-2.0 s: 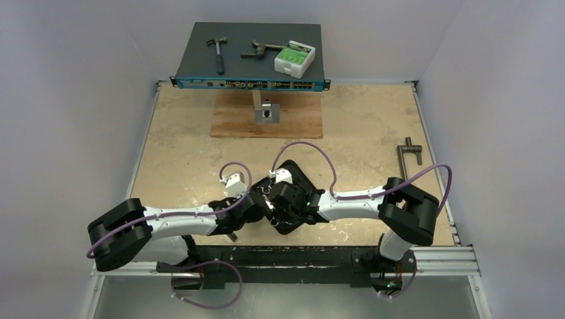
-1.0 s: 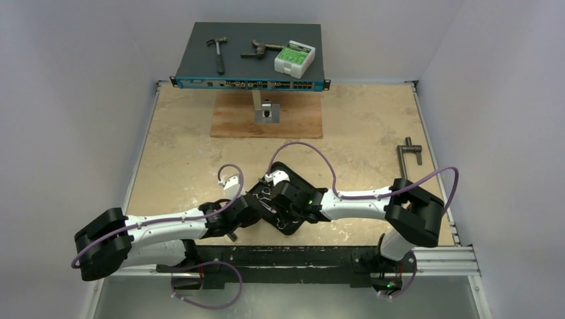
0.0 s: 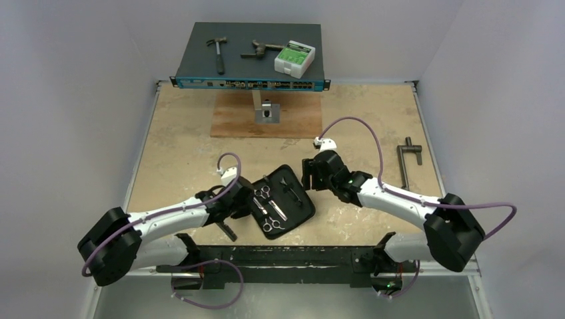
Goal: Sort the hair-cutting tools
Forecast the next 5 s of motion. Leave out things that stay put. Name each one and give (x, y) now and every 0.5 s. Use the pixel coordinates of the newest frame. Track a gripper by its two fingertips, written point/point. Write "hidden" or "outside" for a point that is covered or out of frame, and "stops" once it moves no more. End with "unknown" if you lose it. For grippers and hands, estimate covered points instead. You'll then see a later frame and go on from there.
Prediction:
black comb: (221, 226) (221, 226) (221, 226) (221, 226) (221, 226) (222, 225) (240, 228) (249, 235) (247, 241) stops
robot's left gripper: (251, 209)/(251, 209) (253, 194)/(256, 193) (227, 196)/(240, 190) (201, 225)/(211, 214) (206, 222)/(217, 212) (218, 222)/(227, 214) (238, 224)/(238, 224) (246, 234)/(246, 234) (236, 239)/(247, 233) (216, 221)/(227, 212) (195, 217)/(204, 206)
robot's right gripper: (303, 180)/(318, 177) (302, 193)/(310, 191) (305, 195)/(314, 194) (307, 197)/(317, 195) (307, 192)/(319, 191) (303, 195)/(315, 192) (299, 196)/(310, 193) (290, 211)/(301, 206) (283, 222)/(293, 215) (256, 241)/(265, 233) (243, 245)/(253, 237)

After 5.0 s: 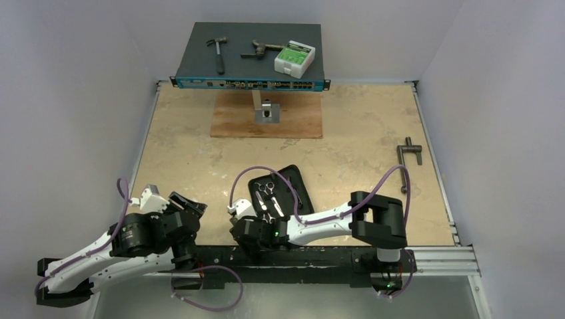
black comb: (245, 238) (246, 240) (253, 246) (236, 255) (236, 254) (236, 253) (238, 252) (243, 251) (249, 251) (252, 250) hidden
robot's right gripper: (243, 244)/(252, 237) (247, 240)/(251, 237) (257, 239)/(258, 239) (269, 220)/(269, 220) (256, 253)/(263, 244) (244, 261)/(250, 251) (245, 262)/(247, 257) (254, 258)/(256, 255) (265, 240)/(265, 240) (257, 253)/(264, 245) (254, 258)/(261, 249)

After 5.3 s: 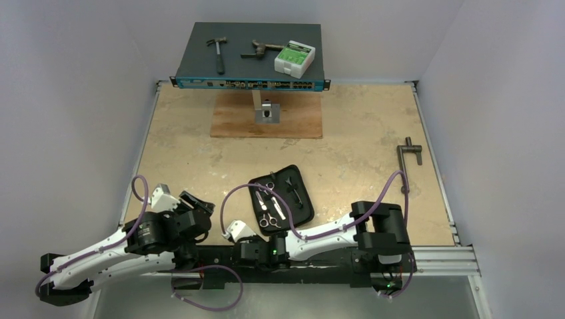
robot's left gripper: (202, 217)/(212, 206) (202, 216)/(212, 206) (202, 216)/(212, 206) (204, 217)/(215, 206) (212, 216)/(224, 207) (215, 216)/(228, 206) (218, 216)/(230, 206) (227, 204)/(241, 194) (245, 178)/(262, 171) (251, 172)/(266, 167) (257, 177)/(266, 173)
robot's right gripper: (255, 257)/(258, 252) (258, 255)/(261, 251) (270, 235)/(273, 232) (286, 198)/(289, 196) (289, 202)/(292, 201) (291, 205)/(295, 203) (286, 205)/(299, 200) (290, 197)/(304, 194) (306, 220)/(319, 219) (302, 220)/(313, 220) (305, 211)/(314, 211)

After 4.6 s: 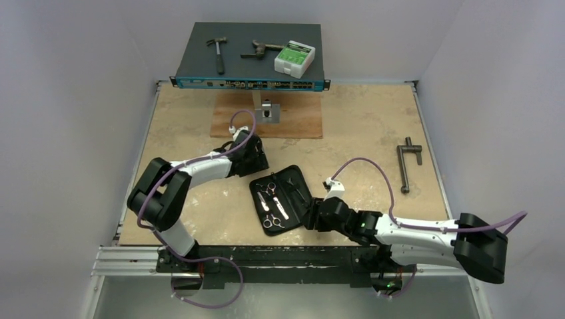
silver scissors: (268, 212) (271, 215) (283, 216) (285, 217) (285, 217) (288, 215) (299, 211) (303, 209) (304, 209) (304, 209) (300, 205)
silver thinning shears: (276, 201) (277, 202) (283, 202) (283, 204) (283, 204) (286, 202) (289, 200) (293, 200) (293, 200) (293, 200) (287, 201)
black hair clip: (297, 189) (298, 189) (291, 184) (284, 184) (285, 181) (285, 179) (281, 180) (282, 181) (282, 182) (282, 182) (272, 185)
robot's left gripper: (254, 171)/(267, 166) (258, 180)/(265, 177) (255, 197)/(262, 194) (245, 208)/(254, 203) (246, 206)/(256, 201) (253, 206)/(261, 202) (262, 217)/(269, 215) (255, 218)/(269, 216) (242, 179)/(259, 175) (253, 182)/(267, 179) (252, 199)/(261, 197)
robot's right gripper: (302, 219)/(312, 219) (305, 206)/(314, 207) (300, 192)/(310, 192) (300, 189)/(314, 188) (309, 196)/(321, 196) (312, 204)/(316, 205) (311, 188)/(317, 189) (313, 177)/(326, 179) (321, 199)/(334, 202) (317, 202)/(328, 207) (310, 192)/(320, 196)

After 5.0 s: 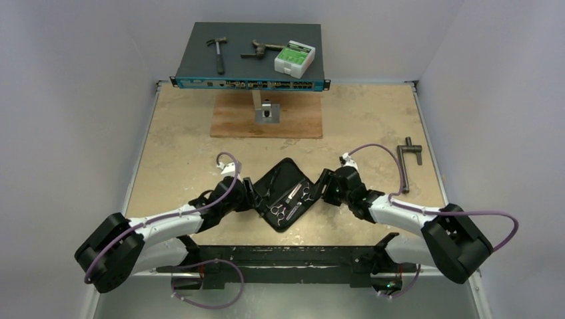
black hair clip: (271, 185) (267, 188) (267, 188) (265, 193) (267, 199) stops
robot's left gripper: (252, 200)/(261, 198) (239, 211)/(251, 208) (227, 194)/(241, 186) (241, 197)/(252, 192) (247, 209)/(256, 206) stops
robot's right gripper: (310, 191)/(320, 195) (307, 185)/(319, 188) (311, 183)/(323, 187) (306, 190)/(316, 193) (300, 182)/(310, 185) (297, 172)/(309, 172) (294, 181)/(306, 181) (290, 181)/(301, 181) (293, 182)/(302, 182) (302, 181)/(309, 181) (289, 177)/(296, 176)

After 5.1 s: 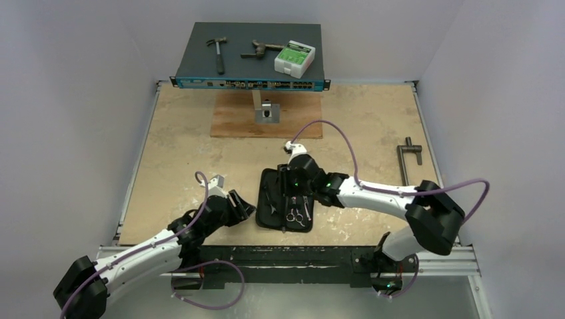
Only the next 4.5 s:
black zippered tool case: (285, 200) (285, 200) (285, 200) (285, 200) (285, 200) (286, 200) (287, 200) (287, 199) (289, 199) (297, 200)
robot's left gripper: (245, 212)/(254, 208) (246, 210)/(256, 206) (248, 209)/(257, 205) (250, 207)/(258, 204) (249, 208)/(258, 204) (248, 208)/(258, 204) (247, 209)/(257, 205) (253, 208)/(262, 205) (270, 197)/(279, 195) (295, 192)/(304, 192)
robot's right gripper: (274, 187)/(281, 186) (264, 187)/(269, 186) (269, 189)/(272, 188) (272, 184)/(280, 182) (279, 186)/(282, 186) (278, 187)/(283, 186) (301, 204)/(309, 203) (314, 200)/(322, 201) (312, 199)/(319, 200) (314, 200)/(324, 202)

